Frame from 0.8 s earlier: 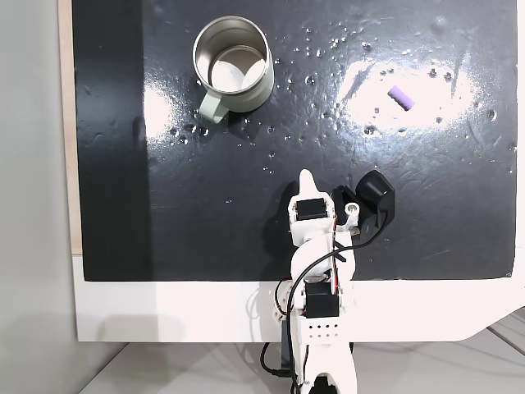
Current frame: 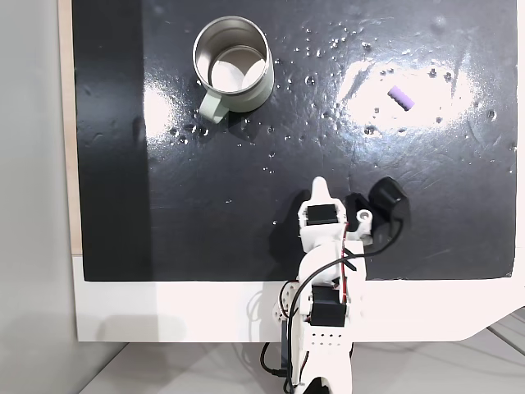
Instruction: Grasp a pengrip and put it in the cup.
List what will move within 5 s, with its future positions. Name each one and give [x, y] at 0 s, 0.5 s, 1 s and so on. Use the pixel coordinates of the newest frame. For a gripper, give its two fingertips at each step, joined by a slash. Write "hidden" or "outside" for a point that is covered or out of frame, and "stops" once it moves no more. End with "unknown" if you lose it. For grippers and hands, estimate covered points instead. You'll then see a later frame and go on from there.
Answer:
gripper: [324, 179]/[324, 179] [376, 180]/[376, 180] [419, 156]/[419, 156] [436, 138]/[436, 138] [420, 126]/[420, 126] [421, 116]/[434, 99] [419, 102]/[436, 79] [404, 105]/[417, 83] [399, 111]/[399, 110] [408, 79]/[409, 78] [292, 30]/[292, 28]

